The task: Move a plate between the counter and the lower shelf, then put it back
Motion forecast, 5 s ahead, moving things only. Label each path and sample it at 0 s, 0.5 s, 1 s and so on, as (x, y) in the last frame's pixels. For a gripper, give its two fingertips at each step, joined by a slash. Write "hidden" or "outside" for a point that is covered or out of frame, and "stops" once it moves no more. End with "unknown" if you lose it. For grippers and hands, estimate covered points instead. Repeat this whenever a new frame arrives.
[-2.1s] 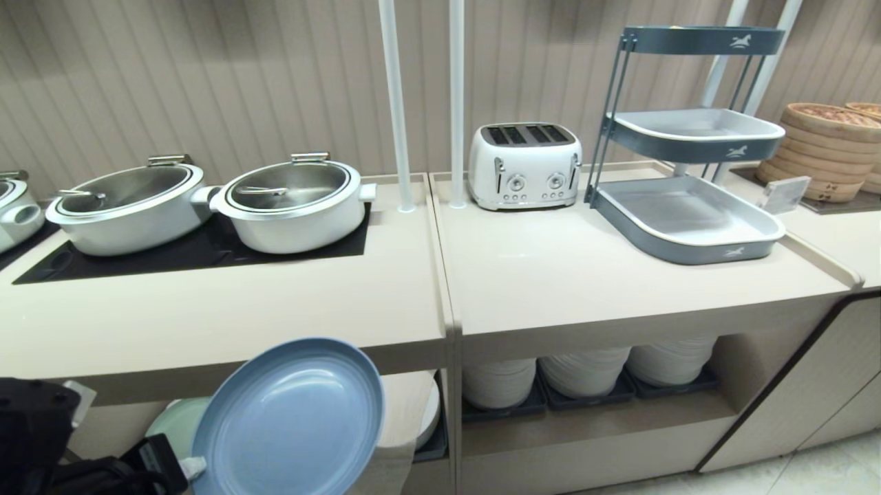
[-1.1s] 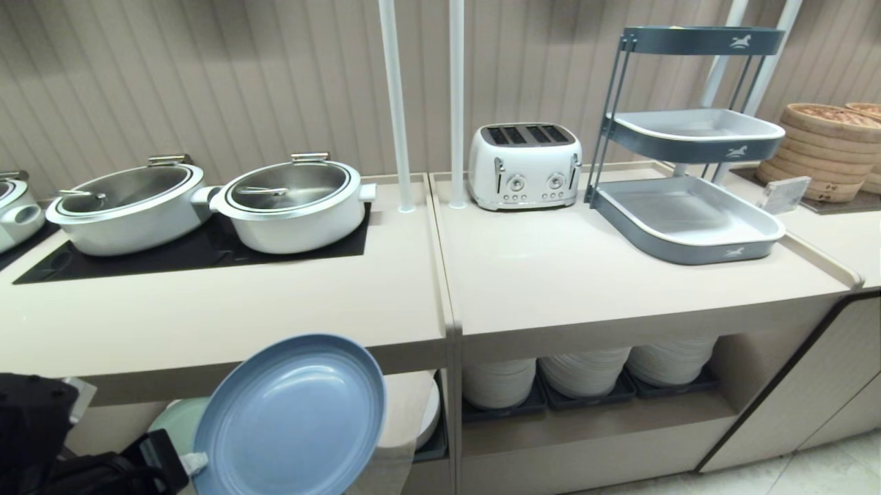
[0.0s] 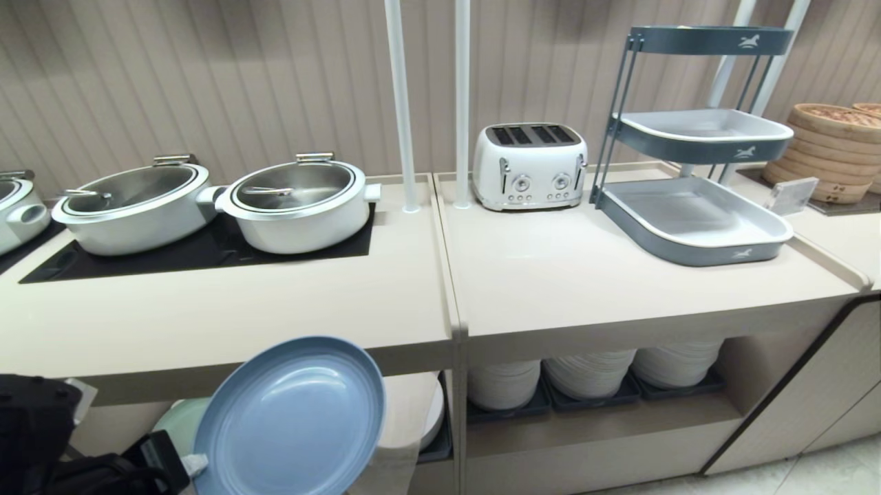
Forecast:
blue plate: (289, 419) (288, 421) (287, 421) (281, 419) (279, 419) (279, 419) (279, 419) (278, 416) (278, 407) (284, 383) (290, 358)
robot's left gripper: (192, 472)/(196, 469) (191, 471)/(195, 468) (191, 471)/(194, 468) (185, 470)/(189, 467) (183, 471)/(187, 467) (183, 470)/(187, 467) (183, 470)/(187, 467) (182, 470)/(186, 467) (179, 459)/(183, 456) (184, 432)/(188, 429) (200, 390)/(204, 388)

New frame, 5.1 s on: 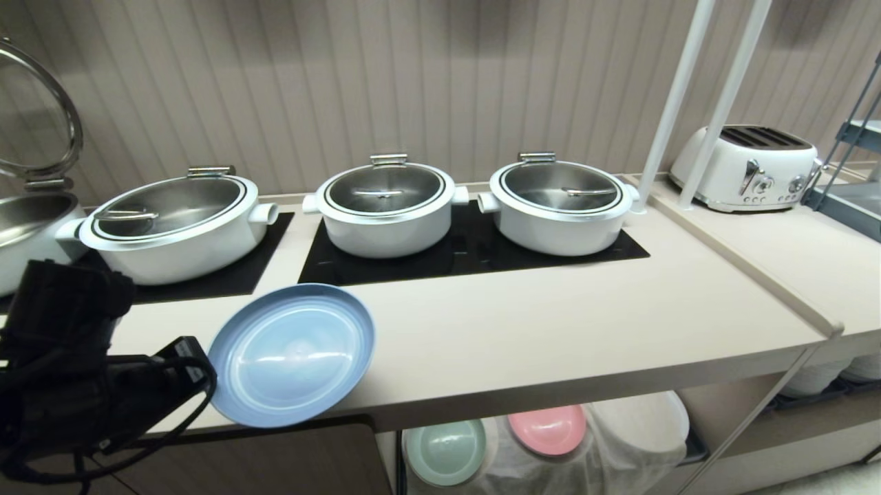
blue plate: (290, 355) (306, 324) (308, 323) (319, 325) stops
robot's left gripper: (205, 385)/(208, 382) (233, 349)/(236, 347) (245, 350)/(247, 348) (259, 349)/(261, 347) (258, 357)/(268, 349) (249, 364)/(287, 332) (232, 353)/(283, 311) (197, 370)/(258, 318) (166, 383)/(202, 352) (127, 379)/(129, 378) (75, 456)/(78, 455)

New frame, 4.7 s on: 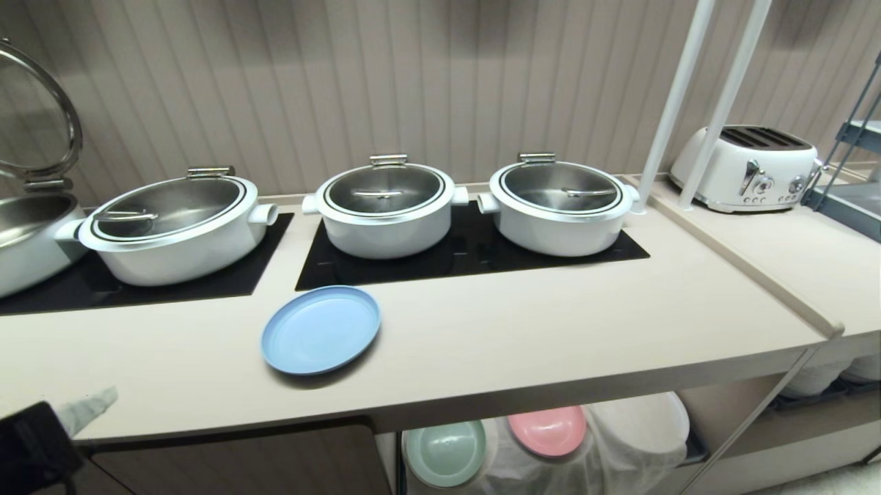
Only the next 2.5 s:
robot's left gripper: (100, 401)/(103, 400) (53, 493)/(56, 493) outside outside stops

